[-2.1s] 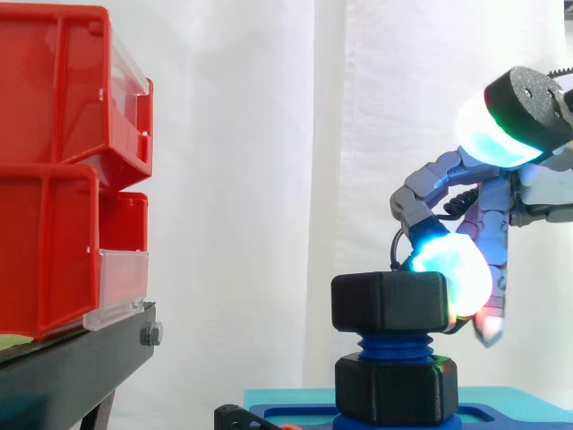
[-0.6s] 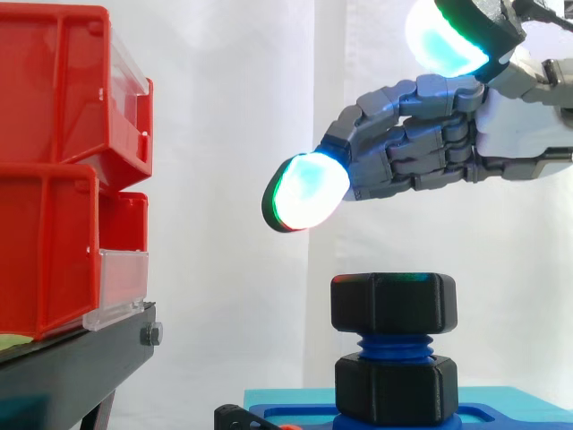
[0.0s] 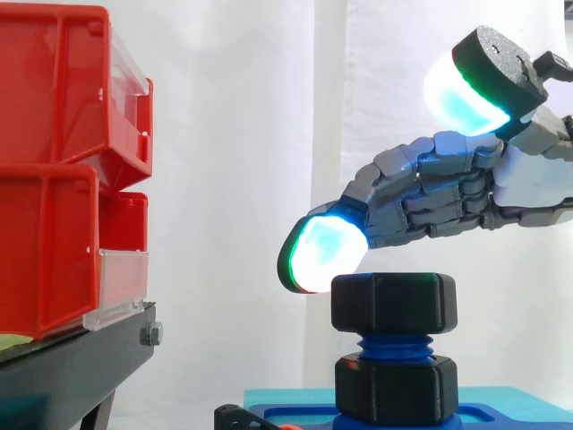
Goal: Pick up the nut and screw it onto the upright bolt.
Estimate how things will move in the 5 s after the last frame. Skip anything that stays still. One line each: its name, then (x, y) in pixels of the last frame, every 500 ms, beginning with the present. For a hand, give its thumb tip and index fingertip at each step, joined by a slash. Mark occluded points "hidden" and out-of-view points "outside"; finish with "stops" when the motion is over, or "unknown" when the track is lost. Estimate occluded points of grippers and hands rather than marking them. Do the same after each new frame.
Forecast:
five-fingered robot hand: (434, 115)/(303, 284) (437, 126)/(336, 300) (442, 147)/(368, 303) (443, 151)/(419, 295) (457, 130)/(462, 266) (465, 74)/(425, 209) (444, 32)/(321, 174) (433, 73)/(291, 214) (449, 126)/(304, 263) (429, 152)/(289, 289) (420, 169)/(303, 308)

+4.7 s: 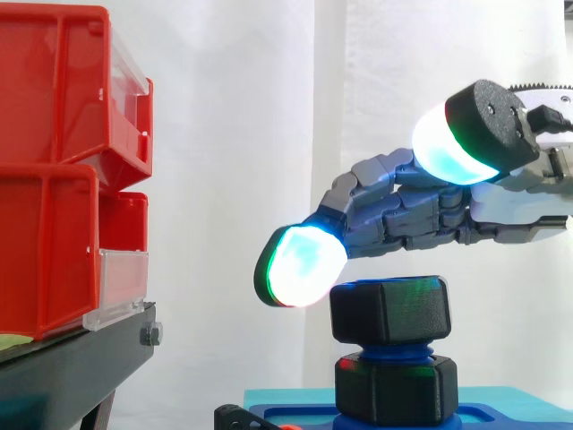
five-fingered robot hand: (421, 162)/(284, 299) (419, 173)/(316, 314) (418, 184)/(348, 329) (417, 178)/(389, 317) (412, 153)/(383, 288) (402, 115)/(340, 245) (397, 92)/(279, 214) (412, 126)/(279, 244) (422, 152)/(293, 272) (428, 160)/(301, 282) (427, 178)/(298, 298)

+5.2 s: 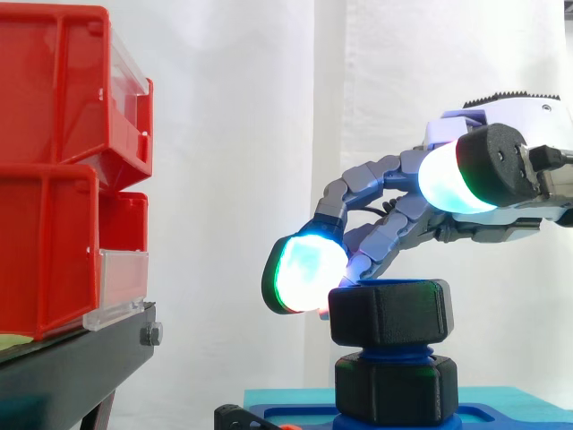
black hex nut: (390, 314) (390, 314) (390, 314) (392, 314) (394, 314) (401, 313) (404, 313) (401, 315) (399, 318) stops
five-fingered robot hand: (424, 187)/(295, 306) (426, 191)/(296, 313) (430, 197)/(300, 320) (433, 203)/(305, 324) (437, 211)/(312, 329) (436, 211)/(340, 336) (440, 208)/(370, 331) (441, 184)/(380, 304) (433, 141)/(329, 252) (424, 98)/(278, 200) (413, 159)/(257, 256)

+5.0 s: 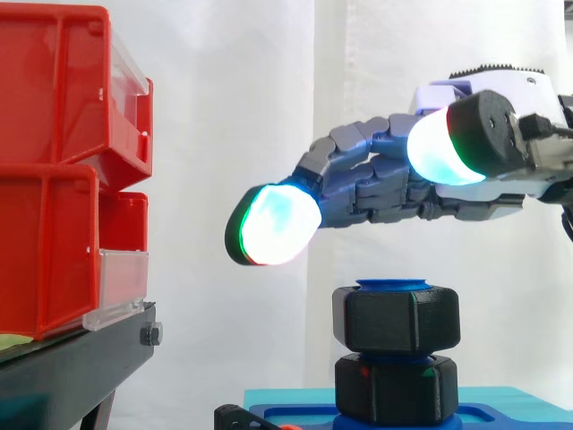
five-fingered robot hand: (413, 159)/(257, 256) (422, 182)/(265, 281) (428, 197)/(278, 301) (432, 205)/(289, 315) (432, 209)/(313, 325) (433, 209)/(362, 326) (439, 209)/(423, 314) (423, 165)/(354, 269) (409, 139)/(294, 242) (403, 185)/(275, 285) (403, 216)/(283, 317)

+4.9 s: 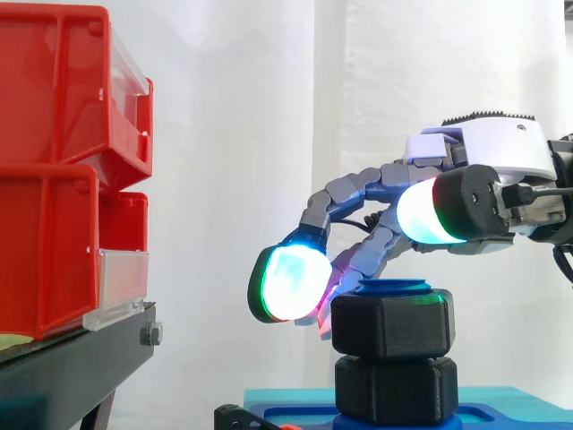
five-fingered robot hand: (402, 216)/(281, 315) (404, 215)/(291, 324) (407, 214)/(299, 331) (410, 221)/(320, 339) (407, 218)/(357, 333) (418, 165)/(353, 282) (429, 112)/(350, 231) (423, 113)/(319, 228) (405, 149)/(271, 256) (413, 183)/(260, 283) (428, 212)/(265, 308)

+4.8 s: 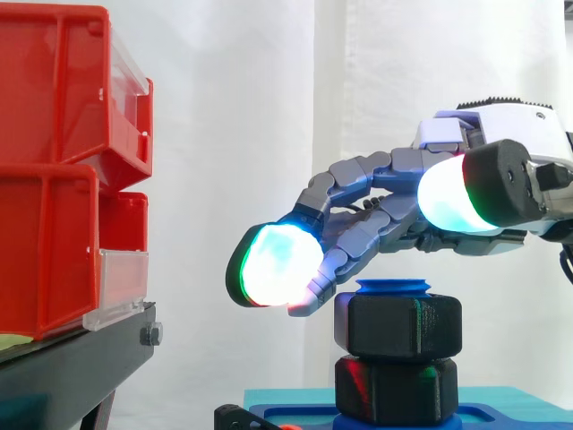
five-fingered robot hand: (423, 202)/(259, 298) (436, 226)/(273, 323) (439, 236)/(293, 335) (439, 235)/(350, 343) (439, 228)/(400, 335) (432, 183)/(350, 275) (420, 112)/(248, 187) (445, 108)/(245, 185) (406, 186)/(236, 266) (423, 225)/(268, 334) (421, 225)/(292, 345)

